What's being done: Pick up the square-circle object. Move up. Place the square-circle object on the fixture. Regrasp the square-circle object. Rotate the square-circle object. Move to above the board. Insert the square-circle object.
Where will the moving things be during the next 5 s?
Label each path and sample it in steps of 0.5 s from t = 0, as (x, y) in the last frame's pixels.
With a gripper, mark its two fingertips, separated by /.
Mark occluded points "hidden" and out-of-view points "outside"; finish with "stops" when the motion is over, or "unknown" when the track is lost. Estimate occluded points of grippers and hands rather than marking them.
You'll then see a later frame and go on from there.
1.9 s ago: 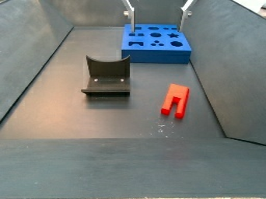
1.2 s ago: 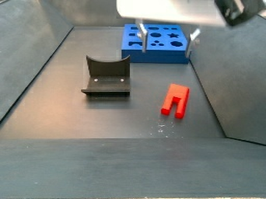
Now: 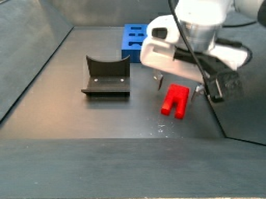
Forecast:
red square-circle object: (176, 100) (175, 100) (175, 98) (171, 96) (173, 87) (176, 74) (180, 56) (186, 32) (173, 22) (160, 17) (147, 15)
gripper: (161, 90)/(190, 100) (168, 95)/(186, 101) (170, 94)/(183, 98) (166, 91)/(179, 96) (168, 83)/(181, 87) (170, 70)/(184, 74) (174, 51)/(190, 55) (178, 29)/(196, 33) (161, 20)/(179, 23) (147, 16)/(164, 18) (135, 14)/(152, 16)

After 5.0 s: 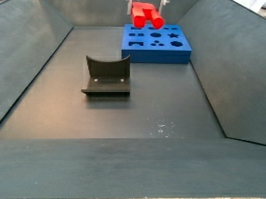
red square-circle object: (147, 15) (130, 21) (111, 22) (106, 29) (108, 56) (107, 71) stops
gripper: (135, 14)/(152, 16) (119, 19)/(135, 21) (103, 19)/(119, 20) (99, 22)/(115, 22) (101, 50)/(115, 49) (100, 67)/(113, 67) (92, 67)/(121, 67) (88, 47)/(120, 48) (85, 26)/(119, 26) (88, 5)/(122, 4) (87, 8)/(122, 5)

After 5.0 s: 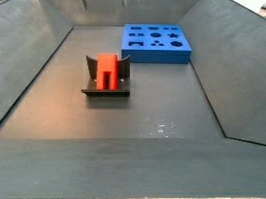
red square-circle object: (107, 71) (107, 71) (107, 71) (107, 71) (107, 71) (107, 71) (107, 71) (107, 71) (108, 71) (114, 65) (125, 53)
gripper: (87, 8)/(122, 5) (87, 9)/(122, 6) (88, 8)/(124, 6) (88, 7)/(125, 5) (88, 6)/(126, 3) (89, 15)/(126, 12) (93, 41)/(126, 39) (95, 61)/(126, 58) (95, 68)/(125, 66) (105, 66)/(118, 65) (118, 50)/(132, 48)

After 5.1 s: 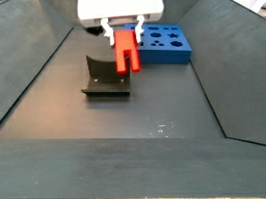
red square-circle object: (127, 50) (145, 27) (168, 2) (167, 4) (166, 6) (170, 6) (173, 6) (175, 6) stops
gripper: (120, 47)/(135, 45) (137, 23)/(154, 22) outside outside outside outside outside outside outside outside outside

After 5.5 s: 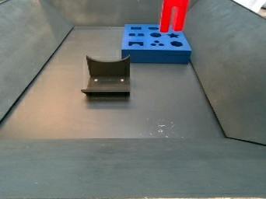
red square-circle object: (175, 6) (174, 6) (172, 20) (169, 42) (166, 59) (164, 67) stops
gripper: outside outside (179, 15)/(163, 15) (174, 40)/(160, 40) (171, 56)/(158, 56) (170, 64)/(156, 64) (178, 58)/(148, 57) (183, 40)/(150, 39) (181, 38)/(152, 42) (177, 36)/(156, 44) (173, 35)/(161, 46)

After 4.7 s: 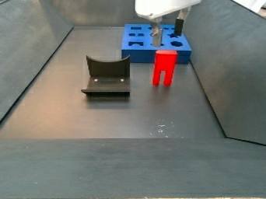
red square-circle object: (165, 67) (165, 67) (165, 67) (165, 67) (165, 67) (165, 67) (165, 67) (165, 67) (165, 64) (166, 59) (167, 54)
gripper: (176, 35)/(157, 45) (170, 34)/(163, 47) (165, 34)/(169, 47) (160, 34)/(176, 47) (155, 35)/(180, 46) (152, 36)/(183, 44) (151, 39)/(184, 42) (151, 42)/(184, 43) (150, 58)/(180, 58) (158, 66)/(171, 66) (159, 49)/(173, 50)

